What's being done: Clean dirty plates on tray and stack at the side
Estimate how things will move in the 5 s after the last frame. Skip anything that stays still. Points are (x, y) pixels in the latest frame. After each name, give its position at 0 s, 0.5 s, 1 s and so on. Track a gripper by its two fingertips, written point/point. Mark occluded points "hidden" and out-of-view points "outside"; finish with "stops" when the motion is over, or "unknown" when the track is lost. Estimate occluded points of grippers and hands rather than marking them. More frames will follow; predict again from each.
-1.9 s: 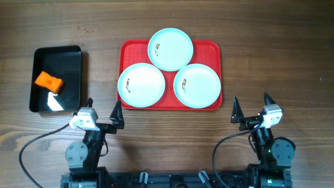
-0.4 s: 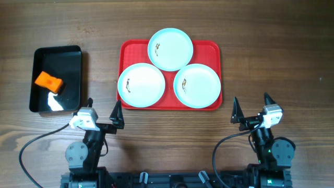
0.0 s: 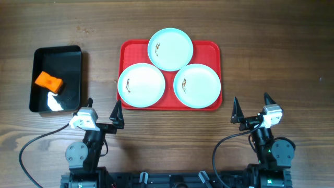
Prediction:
robot's left gripper: (92, 98)/(118, 100) (92, 98)/(118, 100) (93, 98)/(119, 100) (124, 104)/(137, 113) (127, 104)/(135, 121) (125, 99)/(135, 105) (111, 95)/(129, 89) (96, 97)/(117, 81) (50, 70)/(69, 48) (45, 87)/(60, 67) (48, 94)/(62, 76)

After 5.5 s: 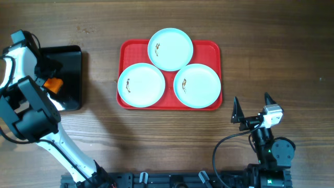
orange sponge: (49, 82) (51, 81) (53, 81) (52, 81) (54, 81) (54, 81) (53, 81) (53, 81) (54, 80) (54, 81) (49, 70)
robot's left gripper: (47, 87)/(59, 72) (57, 82)/(57, 82) (49, 91)/(64, 73) (52, 79)/(56, 75) (49, 92)/(65, 74) (60, 85)/(61, 85) (50, 88)/(65, 71) (48, 80)/(60, 66) (51, 86)/(63, 72) (58, 85)/(60, 83) (54, 78)/(54, 78)

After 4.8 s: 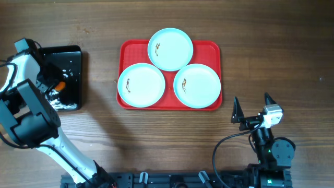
orange sponge: (54, 81) (43, 58) (44, 51) (46, 53) (56, 81) (57, 82) (37, 41) (73, 57) (108, 74) (137, 87) (137, 87)
robot's left gripper: (59, 84)/(59, 84) (41, 54)/(41, 54) (69, 80)/(69, 80) (46, 52)/(46, 52) (49, 70)/(49, 70) (54, 74)/(54, 74) (39, 42)/(39, 42) (104, 54)/(104, 54) (147, 76)/(147, 76) (140, 88)/(140, 88) (140, 87)/(140, 87)
robot's right gripper: (236, 97)/(264, 93) (236, 97)/(264, 93) (236, 97)/(264, 93) (236, 97)/(264, 93) (236, 97)/(264, 93) (236, 97)/(264, 93) (236, 97)/(264, 93) (236, 97)/(264, 93) (236, 97)/(264, 93) (237, 96)/(266, 91) (246, 102)/(260, 88)

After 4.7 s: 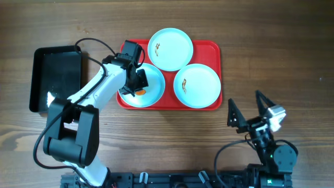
robot's right gripper: (231, 99)/(255, 91) (237, 88)/(256, 80) (209, 55)/(226, 53) (171, 65)/(181, 65) (167, 77)/(175, 77) (164, 78)/(172, 78) (161, 71)/(167, 71) (165, 77)/(170, 77) (161, 79)/(166, 79) (161, 80)/(167, 80) (161, 81)/(164, 81)

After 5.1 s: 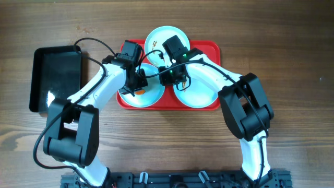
orange sponge: (137, 87) (138, 85) (141, 83) (145, 83) (148, 83) hidden hidden hidden (140, 84) (144, 86) (145, 83)
robot's left gripper: (140, 86)/(140, 86) (140, 86)/(140, 86) (147, 84)/(147, 84) (150, 84)/(150, 84) (152, 79)/(152, 79) (151, 87)/(151, 87) (144, 89)/(144, 89) (130, 88)/(130, 88) (129, 87)/(129, 87) (145, 87)/(145, 87) (144, 83)/(145, 83)
robot's right gripper: (162, 82)/(164, 82) (164, 83)/(165, 83) (165, 84)/(165, 84) (165, 85)/(165, 85) (166, 85)/(166, 85) (166, 85)/(166, 85) (166, 85)/(166, 85) (166, 85)/(166, 85) (166, 86)/(166, 86) stops

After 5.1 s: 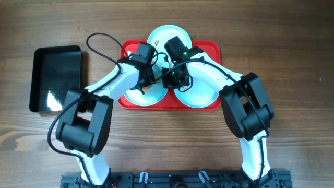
orange sponge: (145, 83) (134, 79) (138, 84) (142, 88) (137, 89) (134, 86) hidden hidden (124, 81) (123, 82) (121, 83)
light blue plate: (145, 84) (144, 85) (145, 85) (145, 86) (146, 86) (152, 86) (167, 79) (169, 74) (167, 70) (167, 67) (167, 65)
robot's left gripper: (143, 82)/(143, 82) (127, 81)/(127, 81) (138, 83)/(138, 83) (148, 90)/(148, 89) (134, 89)/(134, 89) (129, 88)/(129, 88) (134, 74)/(134, 74) (123, 78)/(123, 78) stops
robot's right gripper: (167, 87)/(168, 87) (167, 89)/(167, 89) (168, 90)/(168, 90) (168, 90)/(168, 90) (168, 90)/(169, 90) (173, 88)/(173, 88) (190, 73)/(190, 73) (187, 71)/(187, 71) (188, 61)/(188, 61) (188, 53)/(189, 53) (181, 56)/(181, 56)

